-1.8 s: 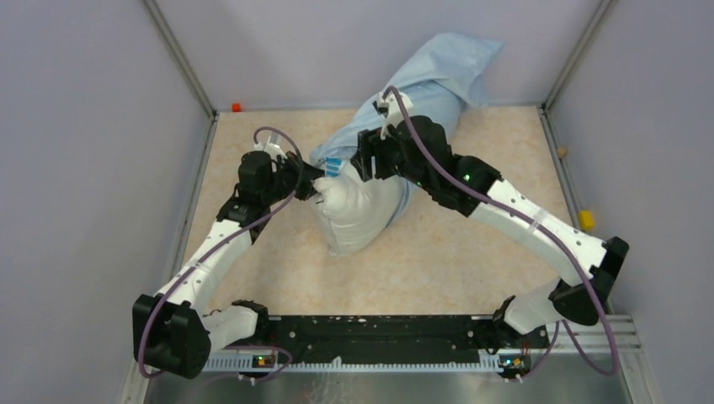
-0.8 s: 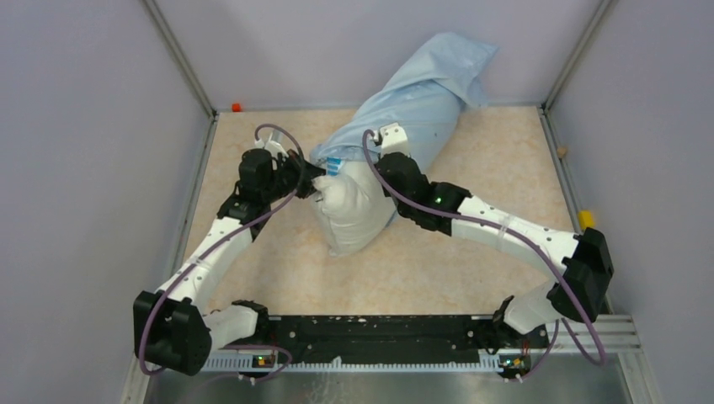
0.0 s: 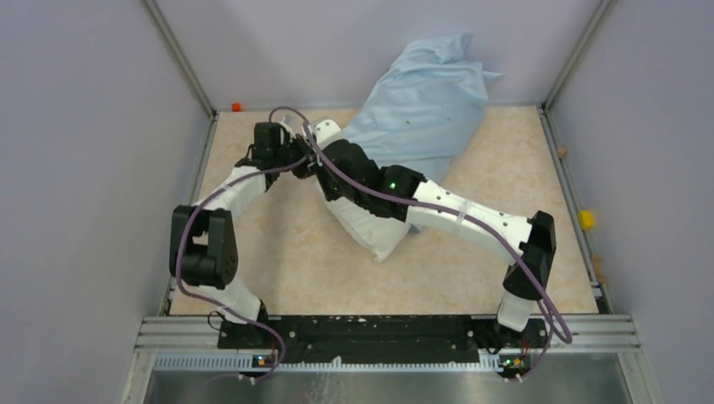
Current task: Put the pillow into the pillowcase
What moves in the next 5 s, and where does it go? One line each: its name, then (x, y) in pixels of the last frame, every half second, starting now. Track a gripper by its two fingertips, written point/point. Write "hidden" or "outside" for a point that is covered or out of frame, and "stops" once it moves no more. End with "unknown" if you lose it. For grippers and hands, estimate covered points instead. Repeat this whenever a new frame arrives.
white pillow: (397, 157) (399, 156) (399, 156) (399, 156) (398, 156) (398, 156) (403, 158) (409, 159) (411, 159) (415, 155) (421, 155)
light blue pillowcase: (416, 122) (422, 125) (422, 125) (422, 125) (422, 126) (422, 126) (424, 136) (427, 146) (427, 149) (426, 149) (434, 150)
robot's left gripper: (330, 165)/(330, 164) (297, 138)/(319, 126) (312, 188)/(337, 183) (339, 233)/(357, 227) (352, 220)/(352, 220) (351, 220)/(351, 220) (352, 213)/(352, 213) (352, 214)/(352, 214) (353, 210)/(353, 210) (352, 208)/(352, 208) (360, 206)/(360, 206)
robot's right gripper: (318, 180)/(320, 179) (370, 191)/(398, 177) (383, 218)/(409, 205) (380, 214)/(403, 204) (386, 210)/(402, 204) (390, 201)/(391, 201) (320, 221)/(320, 221) (353, 219)/(373, 209) (385, 241)/(409, 232) (395, 225)/(396, 225) (355, 232)/(356, 232)

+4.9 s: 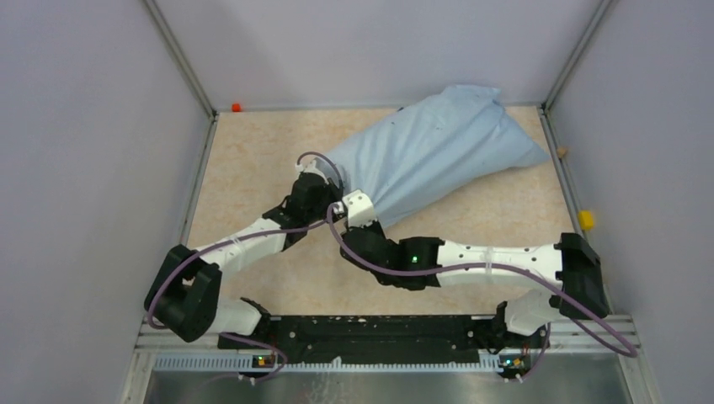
white pillow: (419, 155) (432, 153) (419, 158) (410, 156) (401, 154) (397, 151) (395, 148) (396, 148) (406, 153) (418, 156) (431, 159)
light blue pillowcase: (432, 151) (447, 145) (431, 142) (418, 137) (409, 135) (405, 134) (403, 133) (403, 134) (413, 145) (427, 149) (440, 152)
robot's left gripper: (358, 206)/(358, 206) (371, 201)/(371, 201) (346, 211)/(364, 203) (334, 217)/(357, 211) (339, 204)/(339, 204) (332, 204)/(332, 204) (330, 204)/(330, 204) (330, 204)/(330, 204) (335, 210)/(335, 210) (338, 205)/(345, 199) (334, 221)/(348, 212)
robot's right gripper: (357, 232)/(357, 232) (344, 182)/(345, 181) (323, 148)/(323, 148) (314, 153)/(315, 153) (314, 162)/(339, 149) (358, 217)/(384, 200) (361, 228)/(386, 212) (386, 207)/(386, 207) (308, 221)/(308, 220) (342, 201)/(342, 201) (349, 188)/(349, 188)

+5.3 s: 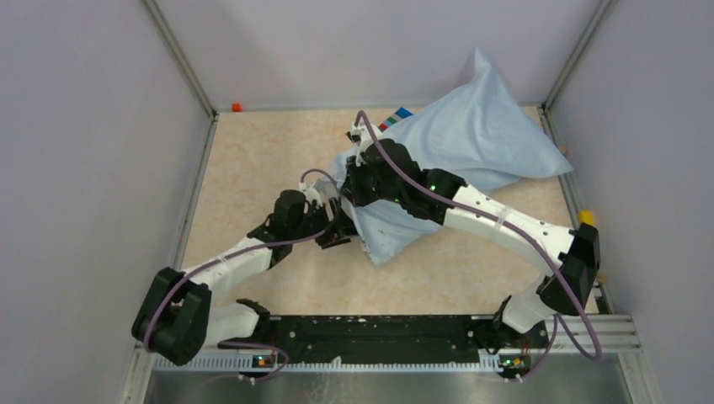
white pillow: (437, 161) (431, 162) (424, 164) (424, 164) (424, 162) (415, 155) (403, 149) (398, 145) (395, 144) (386, 141) (422, 138)
light blue pillowcase: (447, 154) (442, 156) (436, 158) (436, 158) (436, 157) (426, 145) (412, 131) (405, 131) (401, 133) (389, 132) (427, 128)
robot's left gripper: (351, 238)/(365, 230) (374, 224)/(374, 224) (361, 215)/(361, 215) (360, 216)/(360, 216) (364, 214)/(364, 214) (380, 217)/(384, 215) (347, 213)/(362, 207) (317, 208)/(340, 201) (339, 192)/(341, 191) (326, 191)/(326, 191) (356, 189)/(359, 188)
robot's right gripper: (340, 191)/(340, 191) (320, 212)/(337, 203) (426, 185)/(456, 188) (438, 202)/(459, 215) (436, 193)/(437, 193) (410, 145)/(411, 145) (382, 119)/(382, 119) (355, 110)/(358, 110) (359, 105)/(383, 103) (420, 123)/(446, 125) (405, 154)/(430, 153)

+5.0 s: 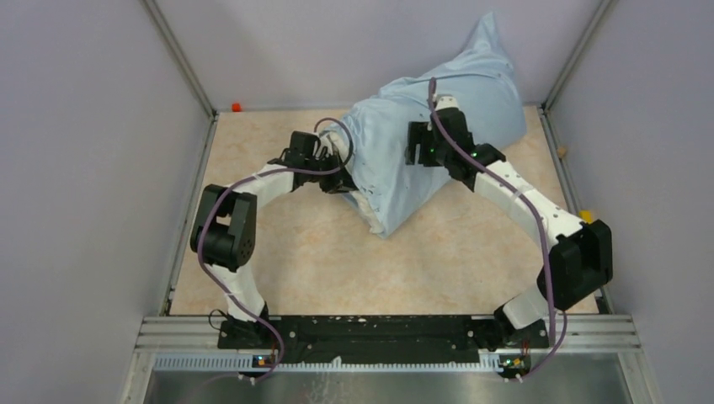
white pillow: (422, 138) (426, 135) (428, 132) (423, 134) (421, 145) (421, 150) (422, 152) (426, 153) (429, 155) stops
light blue pillowcase: (427, 128) (430, 129) (430, 127) (424, 132) (419, 144) (416, 151) (418, 154) (419, 157) stops
robot's left gripper: (356, 189)/(359, 188) (331, 192)/(345, 185) (317, 211)/(333, 203) (321, 211)/(334, 204) (357, 223)/(369, 218) (312, 227)/(328, 221) (345, 203)/(354, 198) (335, 221)/(352, 214) (301, 210)/(316, 199) (314, 177)/(324, 169) (310, 162)/(310, 162)
robot's right gripper: (406, 153)/(432, 152) (367, 194)/(394, 184) (363, 207)/(387, 195) (318, 164)/(318, 164) (340, 179)/(340, 178) (352, 169)/(353, 169) (349, 183)/(350, 183) (366, 178)/(367, 178) (341, 186)/(355, 177) (320, 209)/(332, 198) (316, 227)/(328, 212)

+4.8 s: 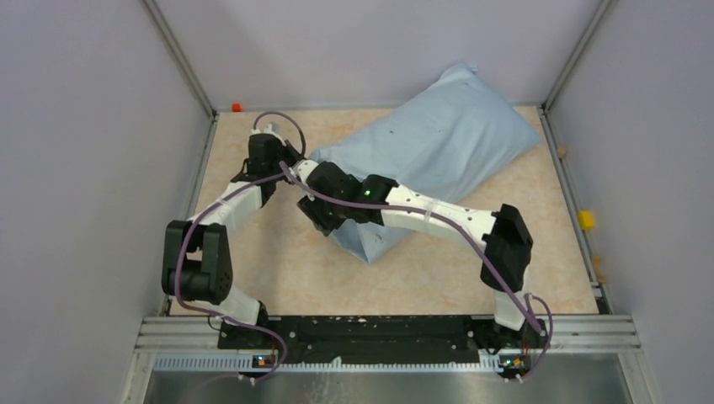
robot's left gripper: (317, 166)/(317, 166) (304, 153)/(304, 153) (303, 155)/(303, 155) (303, 156)/(303, 156) (300, 158)/(300, 158) (303, 159)/(303, 158) (311, 193)/(317, 189) (334, 215)/(341, 211) (343, 206)/(350, 203) (349, 210)/(349, 210) (322, 201)/(322, 201)
robot's right gripper: (317, 226)/(327, 215) (321, 222)/(333, 203) (328, 192)/(342, 170) (330, 180)/(344, 157) (343, 173)/(347, 167) (345, 163)/(347, 162) (342, 170)/(344, 169) (343, 174)/(344, 173) (348, 175)/(349, 174) (349, 176)/(350, 175) (354, 181)/(355, 180)

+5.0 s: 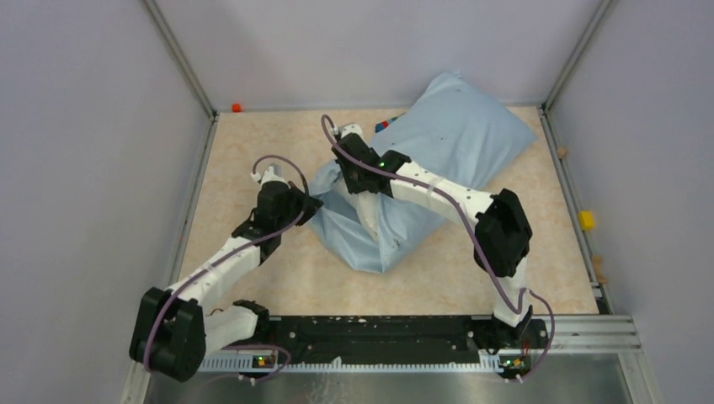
white pillow: (433, 163) (432, 165) (426, 171) (426, 171) (426, 171) (426, 171) (426, 171) (424, 173) (421, 174) (417, 174) (406, 173)
light blue pillowcase: (423, 171) (421, 173) (415, 177) (416, 179) (416, 179) (416, 179) (416, 179) (416, 180) (413, 179) (409, 177) (400, 176)
robot's left gripper: (320, 201)/(320, 201) (308, 217)/(308, 217) (305, 208)/(305, 208) (309, 238)/(309, 237) (306, 236)/(314, 231) (312, 230)/(323, 226) (314, 213)/(314, 213) (312, 208)/(312, 208) (295, 205)/(295, 205) (293, 190)/(293, 190) (295, 186)/(295, 186)
robot's right gripper: (354, 182)/(355, 182) (351, 191)/(352, 190) (346, 203)/(347, 203) (344, 204)/(345, 204) (343, 204)/(344, 204) (343, 204)/(344, 204) (335, 209)/(346, 204) (321, 212)/(335, 200) (344, 204)/(344, 203) (336, 210)/(336, 210) (324, 209)/(326, 208)

